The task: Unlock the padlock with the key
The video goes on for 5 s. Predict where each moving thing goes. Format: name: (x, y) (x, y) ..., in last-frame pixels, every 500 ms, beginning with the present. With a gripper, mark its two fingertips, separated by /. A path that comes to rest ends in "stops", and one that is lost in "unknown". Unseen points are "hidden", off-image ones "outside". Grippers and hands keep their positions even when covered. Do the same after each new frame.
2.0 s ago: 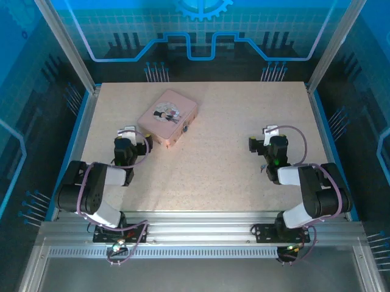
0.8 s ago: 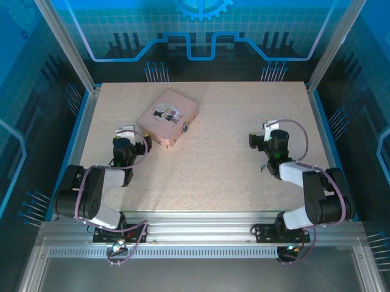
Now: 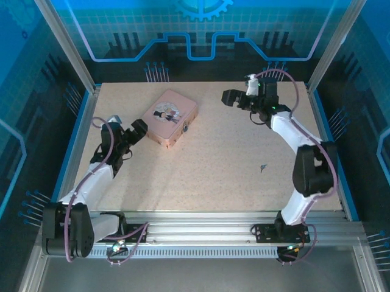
pink tin box: (168, 118) (168, 118) (169, 121) (170, 123) (182, 136) (203, 134) stops
small padlock: (185, 128) (185, 128) (184, 133) (183, 137) (185, 155) (205, 153) stops
robot's left gripper: (128, 136)/(142, 124) (145, 145)/(158, 132) (150, 141)/(162, 129) (151, 140)/(161, 130) (156, 144)/(166, 136) (176, 141)/(186, 134) (176, 139)/(188, 132) (167, 134)/(182, 126) (165, 132)/(182, 126) (186, 155)/(204, 156) (193, 160)/(207, 160)
robot's right gripper: (223, 96)/(238, 99) (194, 97)/(206, 101) (184, 102)/(194, 104) (187, 118)/(196, 117) (201, 143)/(211, 141) (219, 141)/(230, 141) (220, 142)/(231, 142) (221, 137)/(237, 136) (247, 126)/(264, 130) (263, 154)/(275, 159) (262, 163)/(269, 167)

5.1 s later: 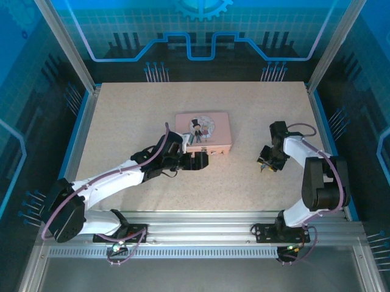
small silver key: (263, 168) (263, 168) (263, 165) (255, 144) (236, 125) (229, 120) (226, 119) (223, 119) stops
robot's left gripper: (193, 161)/(208, 160) (193, 162)/(208, 162) (193, 164)/(207, 163) (191, 155)/(203, 153) (204, 135)/(210, 133) (210, 122)/(212, 120) (217, 124)/(219, 122) (219, 124)/(220, 123) stops
robot's right gripper: (261, 163)/(268, 167) (262, 166)/(267, 169) (264, 166)/(265, 166) (257, 139)/(257, 139) (239, 115)/(239, 115) (228, 116)/(228, 116) stops

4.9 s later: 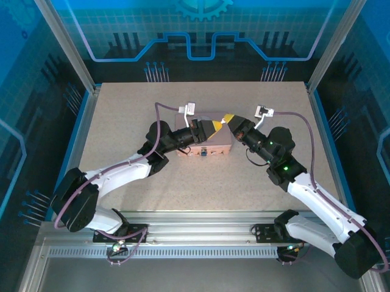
small silver key: (224, 121) (224, 125) (213, 127) (205, 144) (205, 146) (211, 143) (213, 139) stops
robot's left gripper: (221, 125)/(221, 125) (221, 127)/(222, 127) (209, 128)/(209, 128) (202, 143)/(202, 143) (202, 145)/(202, 145) (207, 143)/(208, 143) (210, 139)/(210, 139) stops
robot's right gripper: (227, 116)/(227, 116) (229, 120)/(229, 120) (239, 129)/(248, 135) (234, 143)/(246, 147) (222, 142)/(233, 142) (220, 136)/(223, 136) (216, 138)/(218, 137) stops

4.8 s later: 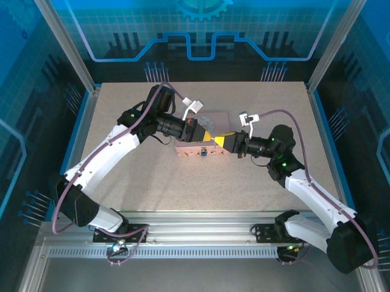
small silver key: (214, 139) (214, 139) (217, 140) (225, 127) (227, 114) hidden hidden hidden hidden hidden hidden
robot's left gripper: (210, 138)/(210, 138) (210, 138)/(210, 138) (201, 135)/(209, 135) (186, 151)/(199, 149) (191, 160)/(207, 161) (197, 156)/(212, 158) (202, 153)/(217, 157) (206, 150)/(221, 155) (213, 149)/(224, 154) (205, 153)/(216, 158) (203, 154)/(216, 158)
robot's right gripper: (216, 139)/(216, 138) (216, 139)/(216, 139) (219, 141)/(219, 141) (230, 131)/(230, 131) (226, 107)/(227, 107) (220, 97)/(221, 97) (218, 102)/(218, 102) (214, 108)/(215, 108) (214, 109)/(215, 109) (216, 109)/(216, 109) (220, 97)/(220, 97)

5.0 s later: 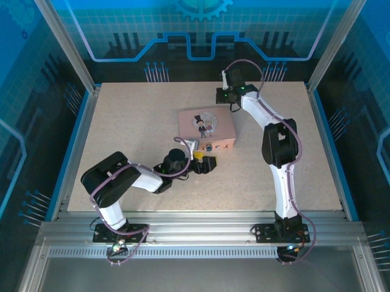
small padlock: (208, 147) (205, 150) (201, 150) (199, 150) (199, 150) (203, 151) (206, 152) stops
robot's left gripper: (203, 154)/(216, 158) (202, 154)/(216, 157) (198, 151)/(213, 153) (194, 151)/(210, 153) (196, 152)/(210, 154) (201, 152)/(210, 154) (204, 153)/(211, 155) (208, 155)/(214, 156) stops
robot's right gripper: (220, 96)/(220, 96) (220, 106)/(221, 106) (220, 109)/(220, 109) stops

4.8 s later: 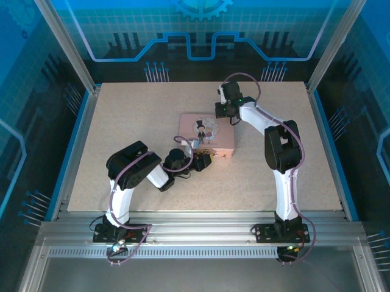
robot's right gripper: (220, 111)/(220, 111) (220, 111)/(220, 111) (220, 111)/(220, 111) (219, 112)/(220, 112) (224, 111)/(225, 111) (245, 120)/(245, 120) (250, 133)/(250, 133) (244, 137)/(244, 137) (240, 136)/(241, 136) (238, 135)/(238, 135) (237, 134)/(238, 134)

